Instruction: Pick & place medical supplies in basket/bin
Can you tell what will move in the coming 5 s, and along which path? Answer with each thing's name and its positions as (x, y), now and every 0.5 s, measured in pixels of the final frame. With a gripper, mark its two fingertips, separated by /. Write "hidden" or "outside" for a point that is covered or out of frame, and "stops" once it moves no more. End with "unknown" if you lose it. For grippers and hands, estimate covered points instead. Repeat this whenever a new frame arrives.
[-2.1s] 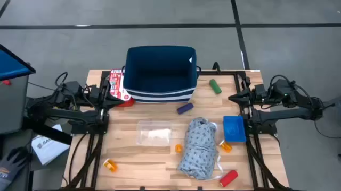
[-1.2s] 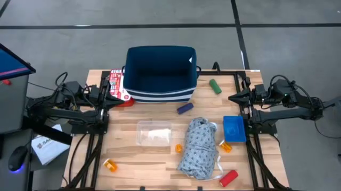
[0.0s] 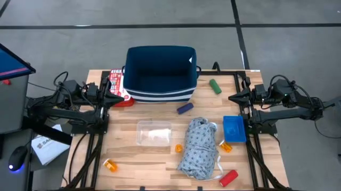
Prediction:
robot's left gripper: (126, 99)/(126, 99) (127, 96)/(127, 96) (131, 94)/(131, 94) (143, 98)/(143, 98) (123, 93)/(122, 96) (105, 88)/(99, 99) (109, 68)/(110, 81) (107, 56)/(111, 70) (118, 59)/(121, 73) stops
robot's right gripper: (228, 99)/(227, 98) (228, 99)/(227, 98) (228, 99)/(227, 98) (228, 97)/(228, 96) (228, 98)/(228, 97) (229, 95)/(227, 93) (218, 92)/(221, 86) (219, 84)/(226, 80) (212, 83)/(218, 79) (213, 87)/(219, 84) (212, 88)/(218, 85)

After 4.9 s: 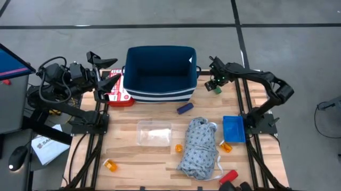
green bandage roll: (215, 86) (215, 86) (214, 86) (218, 84) (208, 100) (197, 117) (186, 133) (168, 134) (161, 137) (163, 135) (163, 133)
robot's left gripper: (119, 61)/(122, 75) (126, 64)/(129, 78) (128, 65)/(130, 79) (128, 66)/(130, 80) (124, 68)/(126, 82) (123, 72)/(124, 87) (124, 77)/(124, 91) (125, 86)/(123, 100) (124, 92)/(122, 106) stops
robot's right gripper: (211, 87)/(217, 84) (210, 87)/(216, 85) (210, 89)/(215, 87) (217, 87)/(219, 86) (217, 96)/(220, 95) (206, 114)/(209, 113) (182, 135)/(184, 135) (161, 136)/(163, 136) (156, 138)/(159, 138) (161, 135)/(164, 135) (161, 134)/(165, 134)

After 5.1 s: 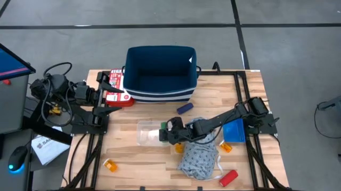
green bandage roll: (164, 133) (154, 136) (150, 136) stops
robot's left gripper: (124, 93)/(121, 108) (124, 93)/(121, 108) (123, 93)/(120, 107) (122, 92)/(120, 107) (125, 93)/(123, 108) (137, 95)/(137, 109) (139, 90)/(141, 103) stops
robot's right gripper: (161, 134)/(166, 134) (161, 131)/(167, 131) (178, 122)/(185, 121) (191, 113)/(198, 115) (194, 117)/(201, 115) (196, 110)/(201, 107) (194, 112)/(196, 107) (190, 109)/(192, 104) (188, 109)/(190, 105) (189, 110)/(189, 109) (192, 114)/(192, 114)

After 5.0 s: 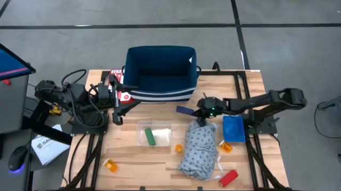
dark blue bandage roll: (185, 111) (187, 111) (173, 127) (165, 134) (160, 134) (161, 132) (162, 134) stops
robot's left gripper: (139, 88)/(141, 101) (135, 85)/(136, 98) (133, 88)/(134, 102) (131, 93)/(132, 107) (129, 96)/(128, 110) (128, 96)/(128, 110) (126, 95)/(126, 109) (124, 96)/(123, 110) (124, 100)/(122, 113) (127, 102)/(125, 116) (130, 102)/(128, 116)
robot's right gripper: (192, 114)/(192, 114) (193, 118)/(193, 118) (177, 136)/(177, 136) (166, 144)/(166, 144) (162, 143)/(162, 143) (163, 136)/(163, 136) (157, 135)/(162, 133) (164, 135)/(170, 133) (208, 163)/(216, 161) (223, 175)/(232, 173) (231, 180)/(233, 172)

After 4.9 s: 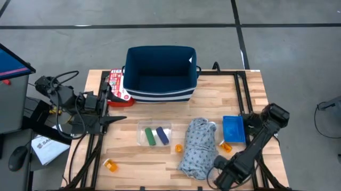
red bandage roll: hidden (229, 178) (229, 178) (229, 178) (229, 178) (227, 178) (223, 174) (207, 159) (173, 138) (158, 136) (157, 136)
robot's left gripper: (129, 102)/(127, 116) (135, 101)/(134, 114) (142, 94)/(144, 107) (144, 94)/(146, 107) (145, 91)/(147, 104) (145, 90)/(147, 103) (144, 90)/(146, 103) (142, 92)/(144, 105) (130, 94)/(131, 106) (128, 97)/(128, 108) (128, 97)/(128, 109)
robot's right gripper: (228, 179)/(233, 172) (239, 183)/(235, 175) (232, 181)/(230, 170) (239, 187)/(234, 176) (234, 181)/(230, 171) (230, 178)/(228, 171) (231, 178)/(228, 172) (210, 157)/(211, 152) (171, 144)/(173, 141) (154, 143)/(156, 141) (157, 141)/(160, 138)

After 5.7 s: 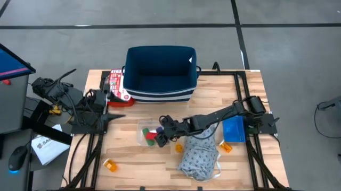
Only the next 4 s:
red bandage roll: (155, 136) (156, 130) (157, 128) stops
robot's left gripper: (128, 104)/(126, 116) (117, 141)/(109, 150) (108, 163)/(98, 173) (112, 164)/(103, 177) (115, 163)/(107, 176) (112, 161)/(106, 174) (111, 158)/(105, 169) stops
robot's right gripper: (155, 137)/(160, 133) (157, 121)/(163, 117) (161, 126)/(166, 120) (167, 124)/(172, 119) (173, 118)/(178, 113) stops

